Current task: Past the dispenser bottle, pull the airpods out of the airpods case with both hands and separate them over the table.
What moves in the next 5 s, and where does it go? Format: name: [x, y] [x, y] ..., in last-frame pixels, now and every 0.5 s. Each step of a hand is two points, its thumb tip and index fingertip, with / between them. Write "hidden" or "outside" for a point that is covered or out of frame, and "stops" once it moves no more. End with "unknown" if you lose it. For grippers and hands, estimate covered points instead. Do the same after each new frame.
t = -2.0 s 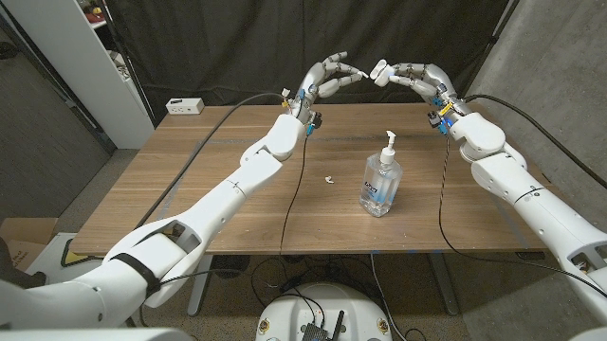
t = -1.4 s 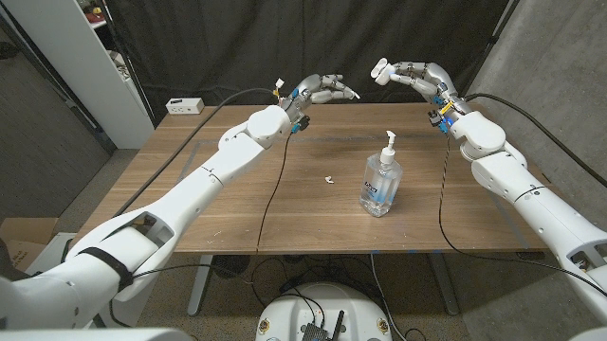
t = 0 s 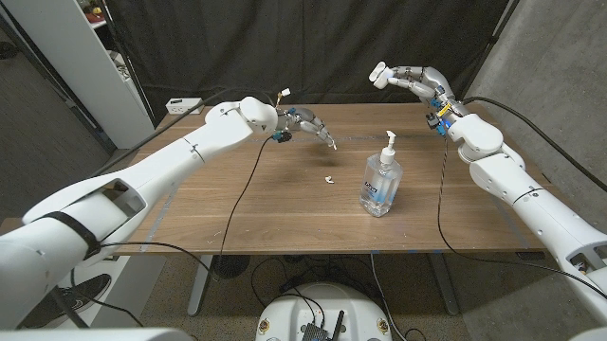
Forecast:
white earbud: [334, 145] [329, 155] [324, 164] [321, 165] [320, 165] [316, 168] [312, 171] stops
left robot hand: [332, 145]/[333, 141] [327, 155]/[329, 152] [322, 163]/[325, 161] [318, 163]/[322, 162] [317, 164]/[321, 162] [316, 167]/[318, 166] [314, 170]/[316, 170] [323, 161]/[322, 151] [340, 149]/[335, 129] [348, 127]/[348, 102] [367, 113]/[362, 86]

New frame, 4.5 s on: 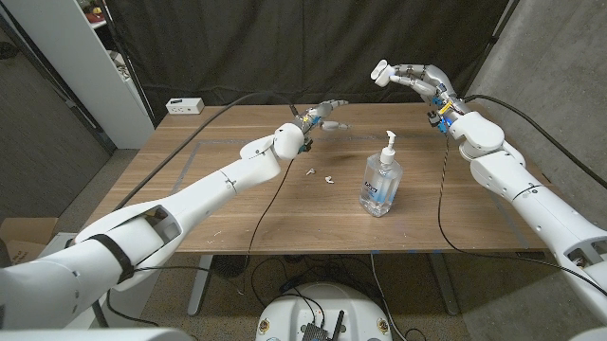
white airpods case: [382, 73] [382, 72] [382, 72] [381, 72] [381, 73] [382, 74] [383, 77] [386, 79] [394, 85] [402, 92] [410, 105]
left robot hand: [348, 127]/[348, 102] [367, 113]/[362, 86] [371, 101]/[366, 77] [376, 89]/[369, 67] [377, 89]/[370, 67] [379, 90]/[374, 71] [379, 91]/[375, 77] [379, 91]/[376, 78] [375, 89]/[372, 73] [372, 87]/[368, 68] [368, 85]/[363, 64]
right robot hand: [390, 78]/[392, 68] [390, 77]/[392, 67] [389, 77]/[391, 68] [389, 78]/[391, 68] [389, 78]/[391, 68] [389, 79]/[392, 69] [390, 79]/[392, 69] [391, 80]/[393, 71] [400, 86]/[401, 78] [408, 93]/[410, 84] [415, 105]/[417, 97]

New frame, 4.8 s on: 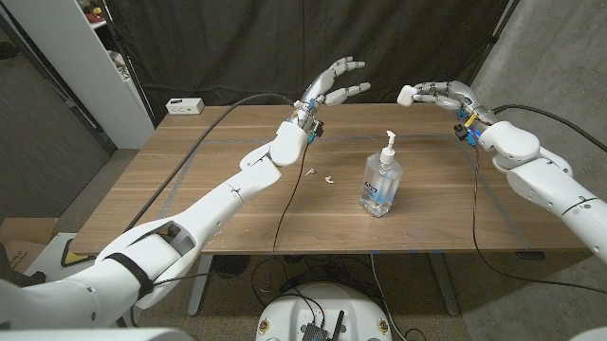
white airpods case: [407, 96] [414, 119] [418, 140] [417, 156] [415, 172] [412, 174] [410, 175] [408, 174] [402, 173] [396, 172] [396, 172]
left robot hand: [370, 85]/[365, 64] [365, 83]/[359, 63] [360, 82]/[354, 62] [356, 81]/[350, 62] [352, 81]/[345, 63] [351, 81]/[345, 63] [349, 83]/[343, 65] [346, 84]/[340, 67] [342, 85]/[336, 68] [337, 85]/[331, 68] [330, 84]/[324, 67]
right robot hand: [413, 97]/[414, 88] [419, 119]/[420, 110] [422, 138]/[423, 129] [421, 153]/[421, 145] [419, 169]/[418, 160] [417, 171]/[414, 163] [415, 172]/[412, 166] [414, 173]/[410, 167] [415, 173]/[409, 164] [416, 168]/[408, 155] [416, 150]/[411, 132]

